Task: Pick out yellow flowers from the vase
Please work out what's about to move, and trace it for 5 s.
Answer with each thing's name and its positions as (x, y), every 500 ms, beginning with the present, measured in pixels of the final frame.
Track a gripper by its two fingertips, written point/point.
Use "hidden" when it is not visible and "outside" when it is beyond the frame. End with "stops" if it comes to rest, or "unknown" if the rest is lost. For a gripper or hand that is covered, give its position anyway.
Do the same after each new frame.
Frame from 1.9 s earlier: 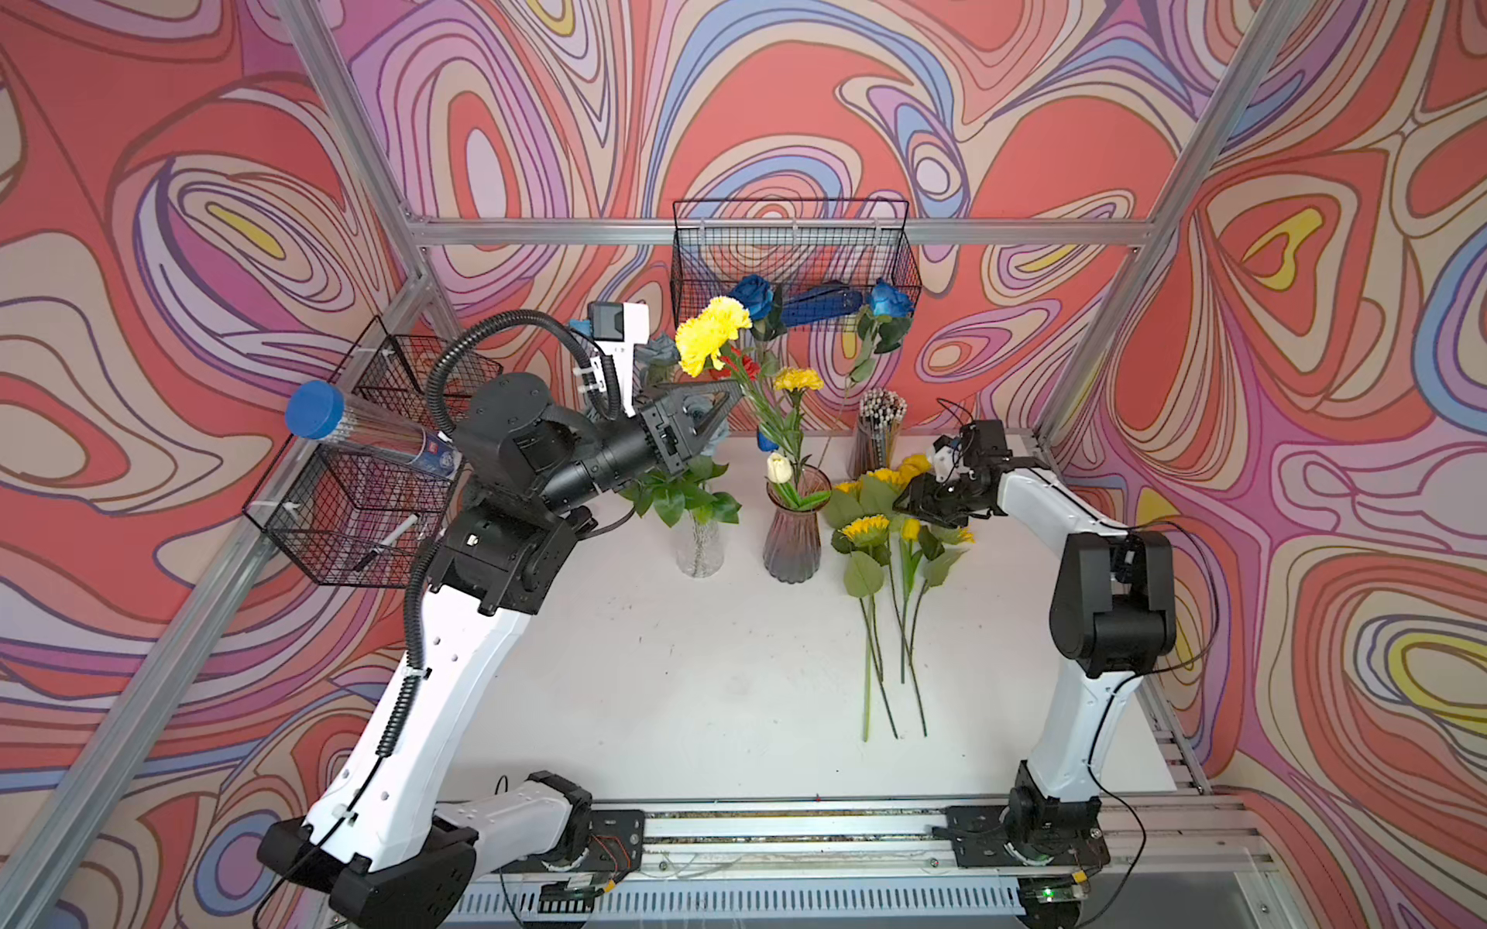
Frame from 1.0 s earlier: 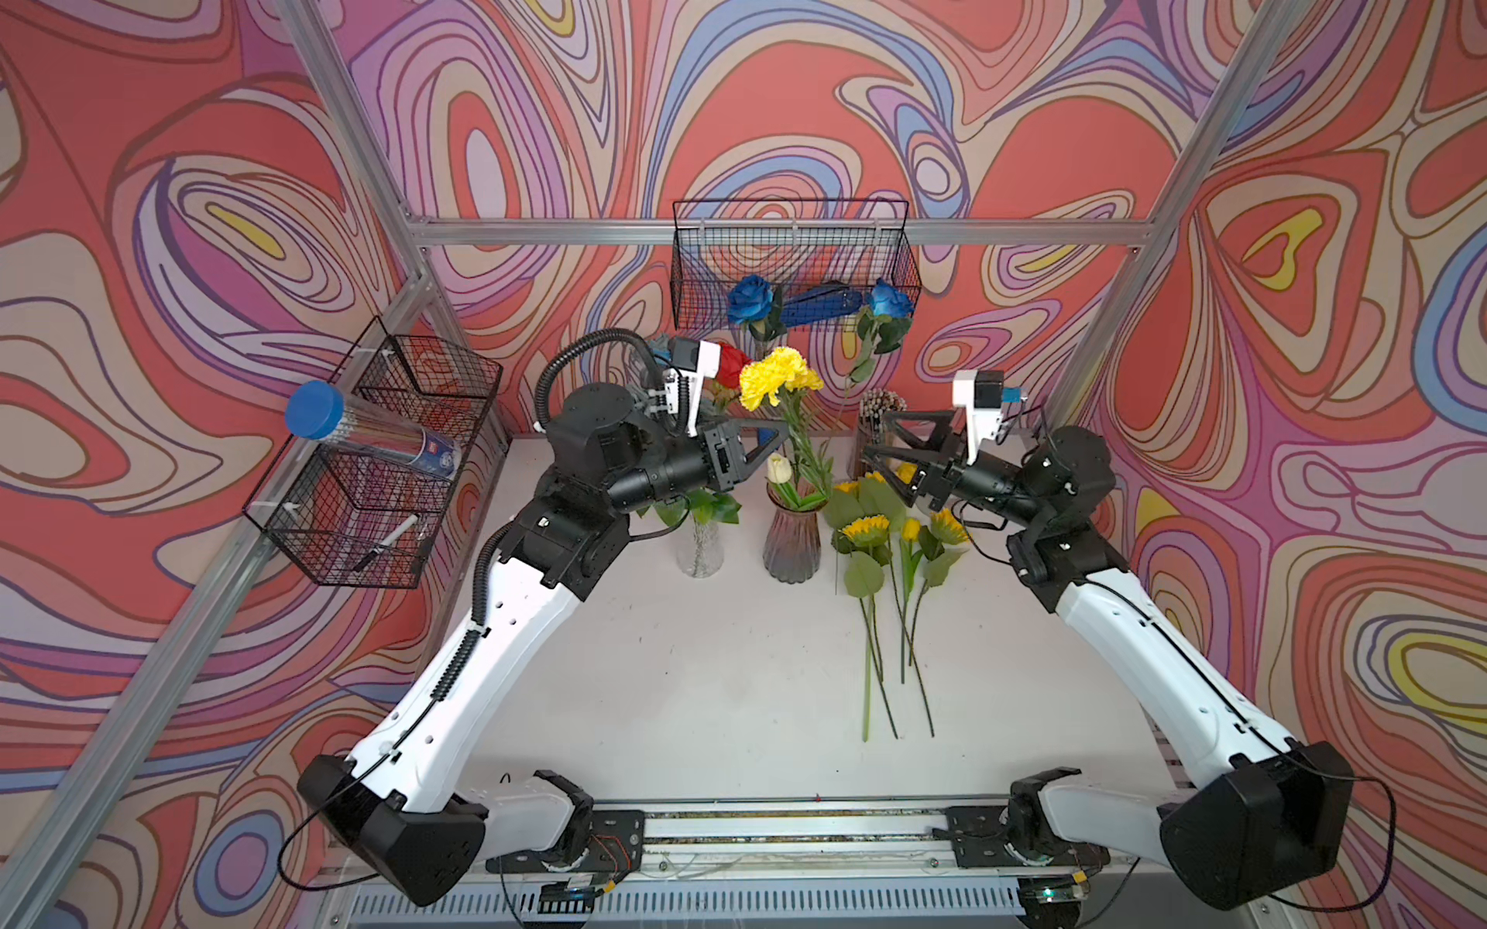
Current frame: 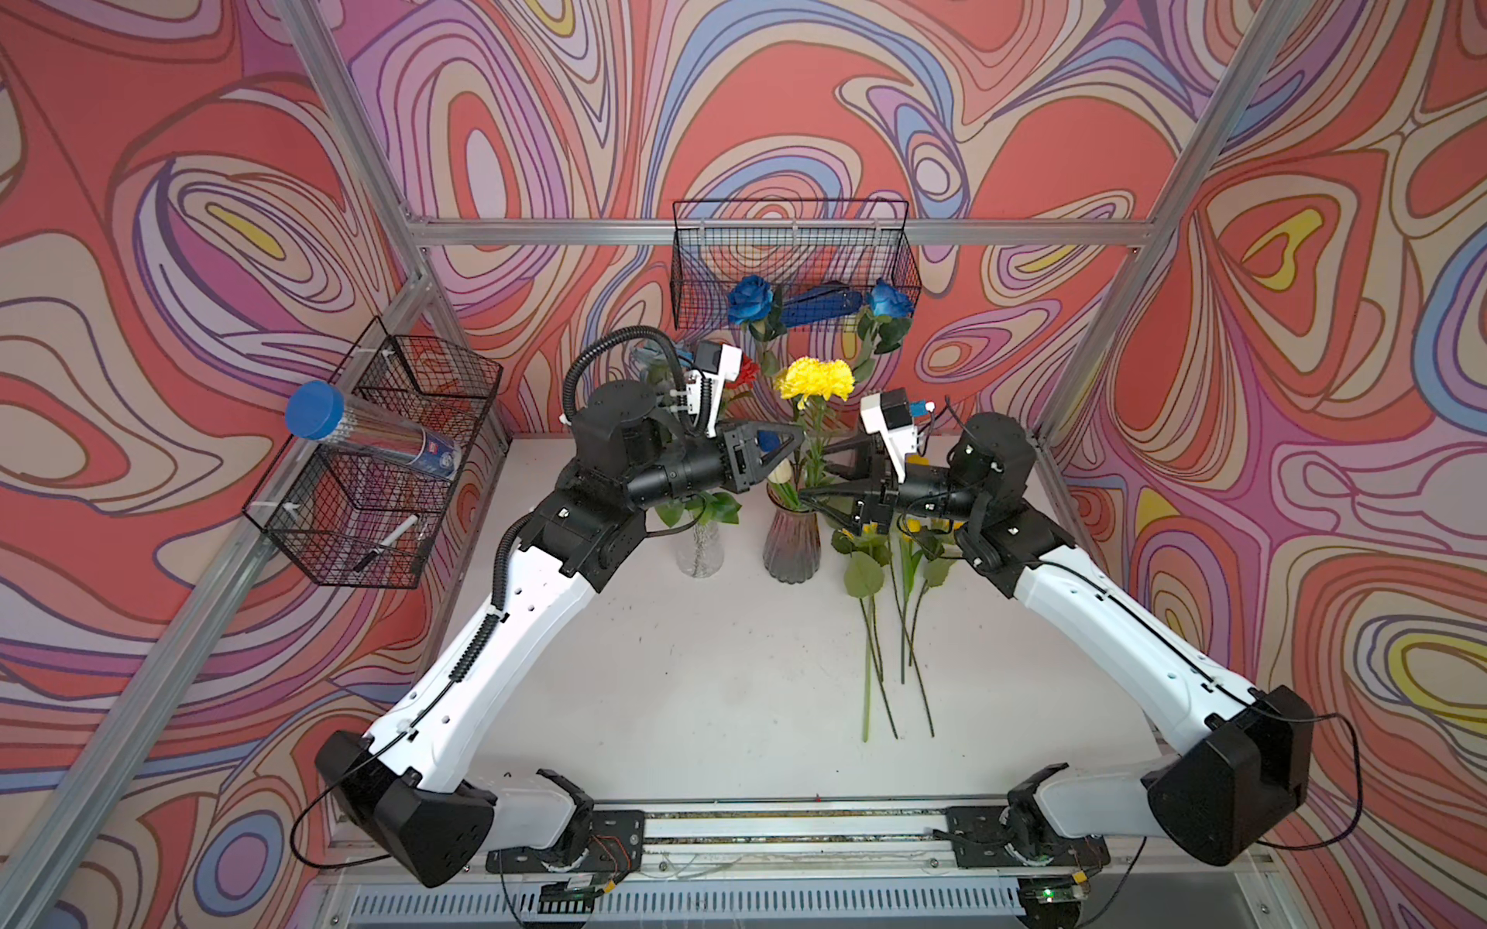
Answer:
yellow carnation: (813, 418) (811, 422) (813, 411) (843, 405) (970, 400) (936, 465) (898, 544) stops
robot's left gripper: (803, 434)/(805, 434) (804, 434)/(805, 434) (802, 433)/(805, 433) (734, 439)/(766, 444) (637, 464)/(677, 466) (549, 520)/(579, 496) (556, 542)/(585, 518) (564, 544)/(591, 521) stops
robot's right gripper: (799, 493)/(805, 458) (795, 480)/(797, 468) (796, 474)/(796, 472) (816, 452)/(816, 451) (942, 430)/(943, 430) (914, 492)/(916, 493) (881, 560)/(883, 560) (881, 561)/(883, 561) (879, 555)/(893, 559) (886, 543)/(903, 546) (880, 504)/(926, 508)

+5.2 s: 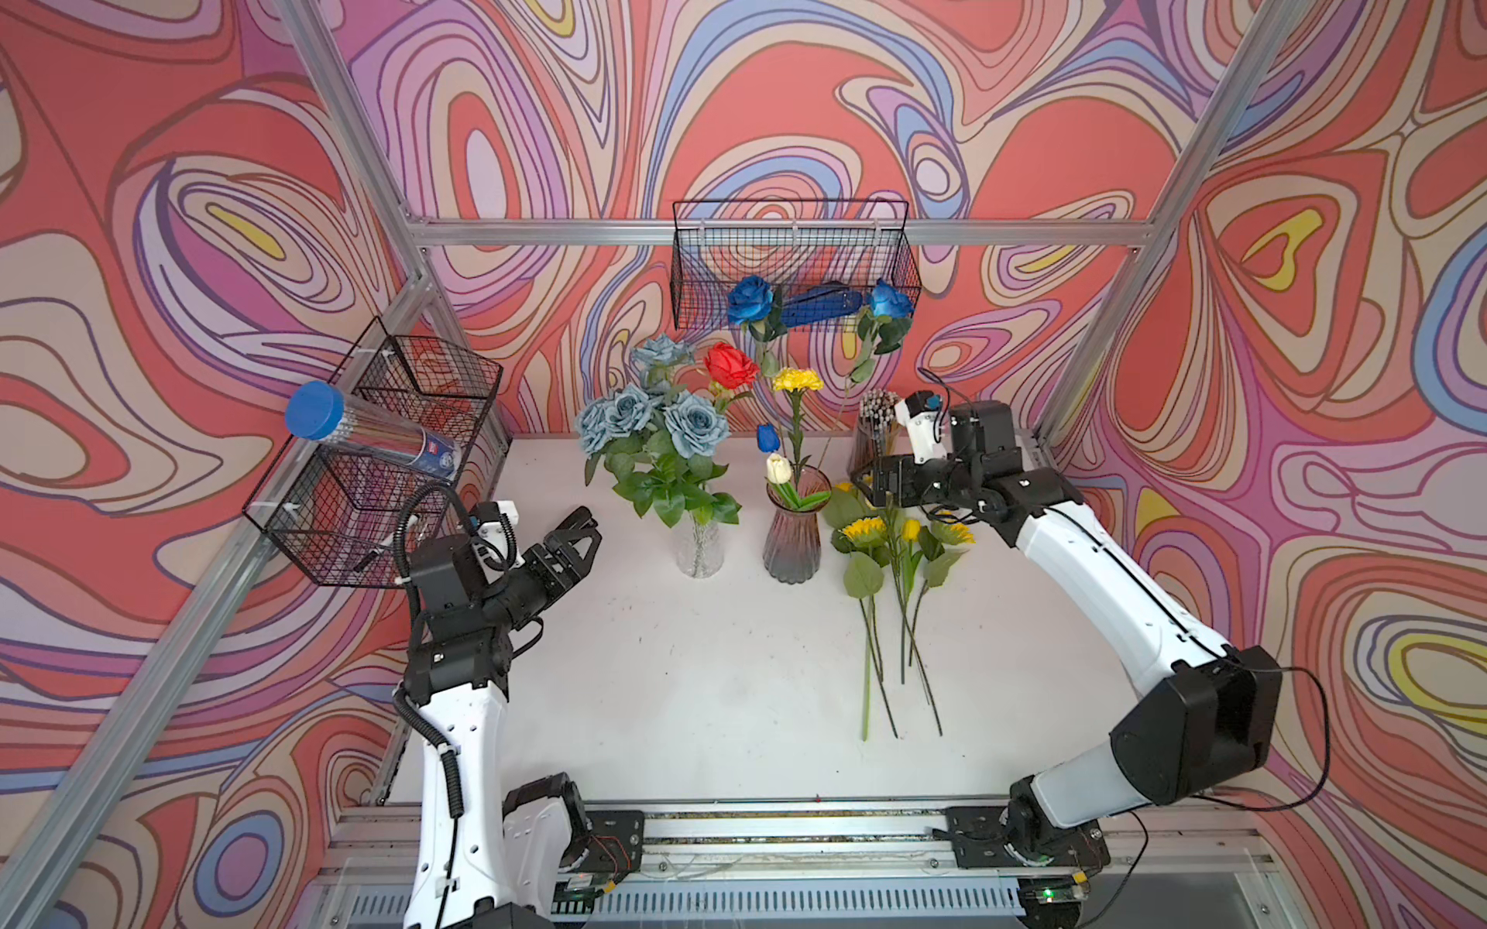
yellow carnation: (797, 439) (797, 439) (797, 439) (796, 439) (795, 439) (795, 439) (819, 406) (860, 363) (919, 358) (978, 436) (933, 501)
robot's right gripper: (855, 475)/(899, 471) (817, 426)/(848, 418) (783, 415)/(812, 409) (777, 420)/(802, 416) (782, 418)/(792, 416) (786, 418)/(788, 417) (797, 389)/(799, 388) (832, 342)/(835, 341) (901, 348)/(904, 346) (970, 438)/(973, 437) (924, 491)/(927, 490)

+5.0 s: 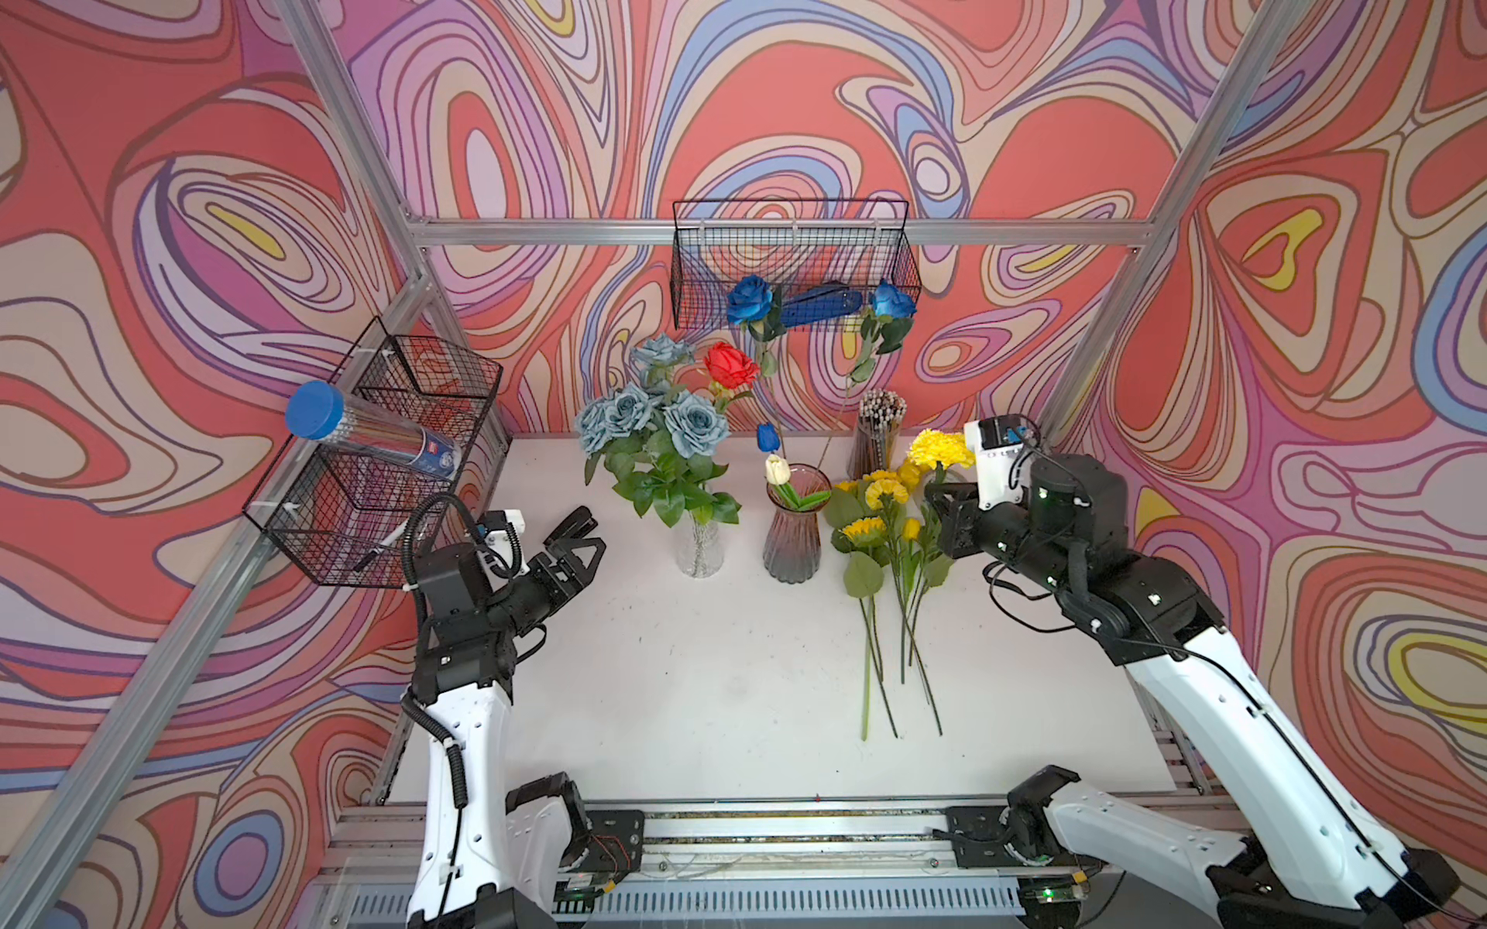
yellow carnation: (934, 499) (918, 532) (898, 547) (894, 554) stops
robot's left gripper: (578, 565)/(603, 543) (578, 563)/(602, 541) (578, 563)/(603, 541) (578, 563)/(603, 541) (578, 564)/(603, 541) (576, 563)/(602, 541) (575, 577)/(616, 557) (577, 603)/(646, 599) (610, 607)/(674, 617) (558, 581)/(620, 573) (549, 589)/(608, 580)
robot's right gripper: (928, 490)/(931, 489) (916, 503)/(919, 504) (885, 511)/(887, 512) (875, 522)/(877, 523) (871, 510)/(890, 514) (869, 491)/(914, 497) (921, 501)/(976, 498) (935, 561)/(993, 562) (945, 549)/(1002, 555) (941, 551)/(995, 554) (937, 546)/(991, 548)

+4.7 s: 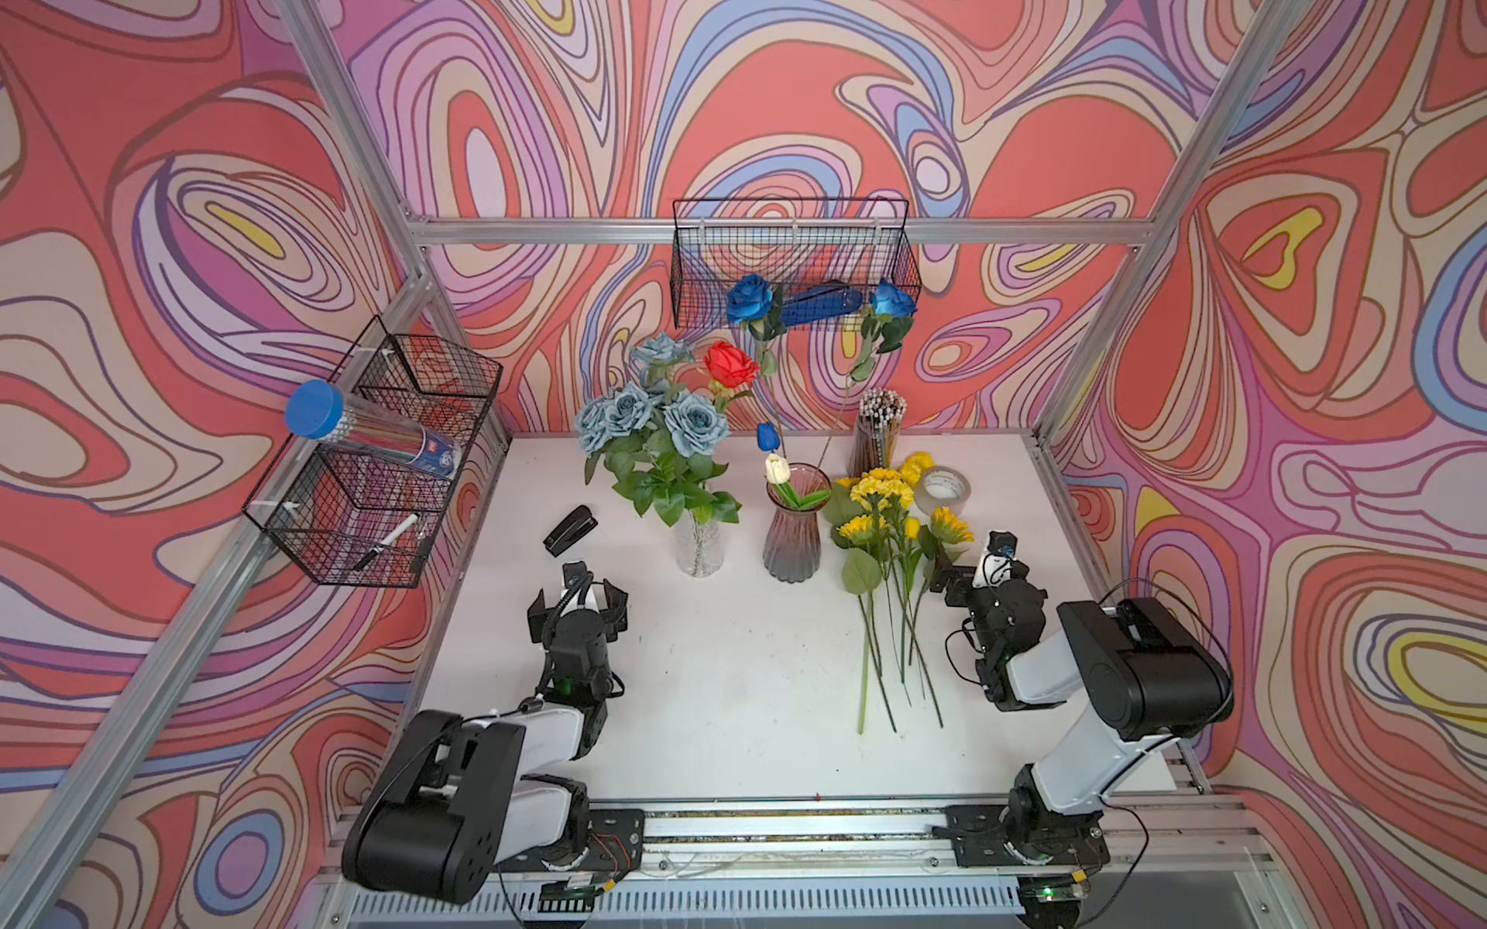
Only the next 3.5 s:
robot's left gripper: (545, 591)/(605, 582) (553, 567)/(611, 558) stops

